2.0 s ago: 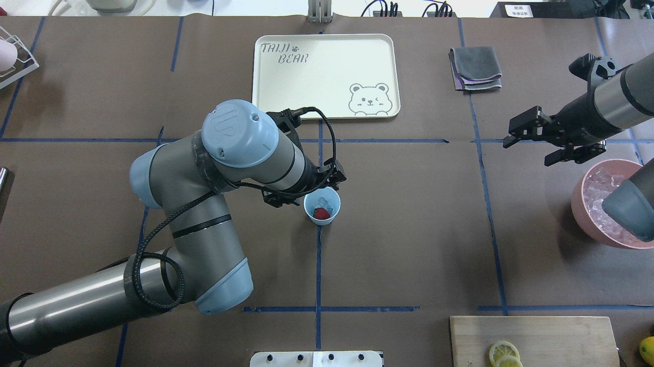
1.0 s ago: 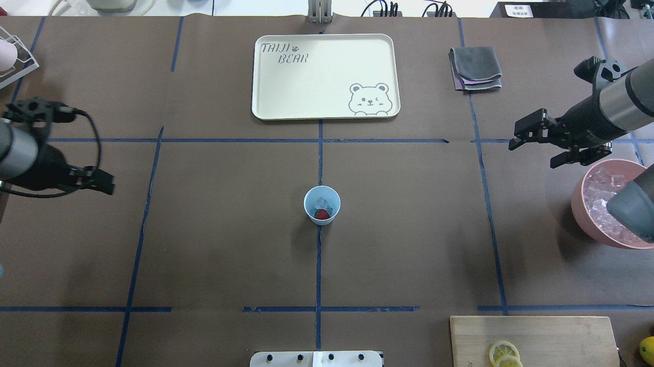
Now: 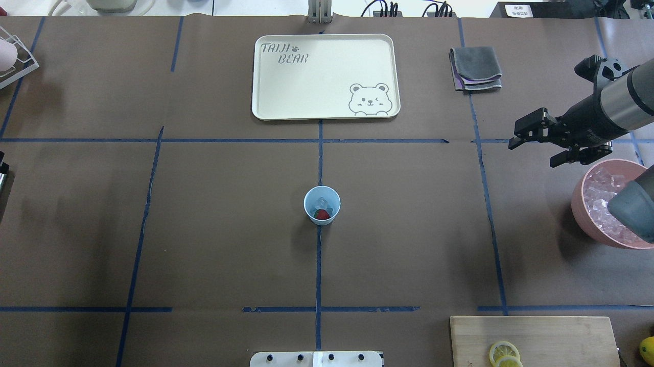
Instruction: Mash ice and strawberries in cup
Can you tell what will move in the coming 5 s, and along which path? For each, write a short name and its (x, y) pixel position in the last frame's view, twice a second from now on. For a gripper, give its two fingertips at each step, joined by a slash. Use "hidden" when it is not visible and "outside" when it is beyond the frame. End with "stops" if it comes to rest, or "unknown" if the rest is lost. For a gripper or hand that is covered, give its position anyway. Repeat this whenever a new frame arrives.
steel muddler with black tip: (2, 181) (2, 181) (2, 181) (3, 193) (6, 206) (65, 189) (157, 174) (274, 162) (318, 163) (335, 165) (334, 175)
robot's left gripper: outside/(9, 173) outside/(10, 174) outside/(17, 183) (1, 192)/(27, 190) (16, 187)/(26, 187) (59, 155)/(68, 156) (177, 151)/(186, 157) (288, 133)/(299, 143) (324, 139)/(336, 149) (341, 137)/(354, 146) (340, 151)/(352, 160)

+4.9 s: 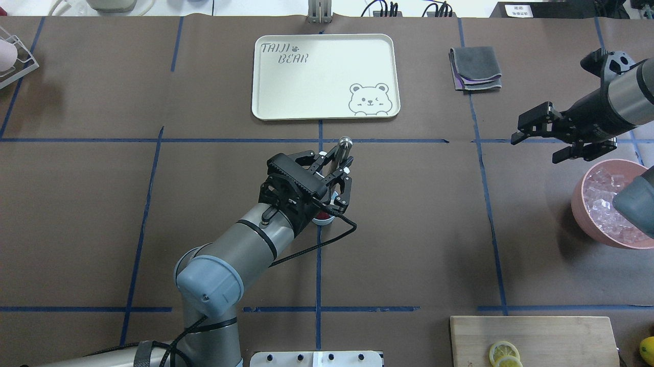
steel muddler with black tip: (334, 174) (333, 180) (334, 172) (330, 161) (288, 152) (207, 158) (99, 177) (26, 198) (7, 205) (2, 198) (1, 187)
robot's left gripper: (340, 150)/(352, 158) (338, 156)/(350, 165) (342, 158)/(353, 166) (339, 134)/(353, 143) (294, 128)/(308, 138) (213, 126)/(225, 134) (95, 144)/(108, 147) (26, 177)/(40, 177) (9, 196)/(22, 197) outside/(11, 199) outside/(5, 196)
robot's right gripper: (513, 142)/(551, 158) (513, 142)/(551, 159) (514, 142)/(552, 159) (515, 143)/(553, 159) (520, 139)/(558, 156) (531, 134)/(569, 152) (546, 138)/(585, 154) (577, 142)/(616, 155) stops

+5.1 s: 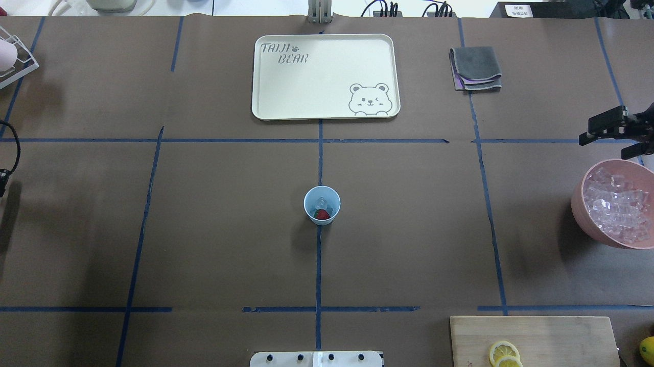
robot's left gripper: outside/(5, 196) outside/(6, 196) outside/(7, 195) outside/(17, 194) outside/(9, 171) outside outside outside outside outside outside
robot's right gripper: (581, 142)/(620, 154) (581, 142)/(620, 155) (581, 142)/(620, 154) (580, 141)/(620, 154) (589, 136)/(629, 150) outside outside outside stops

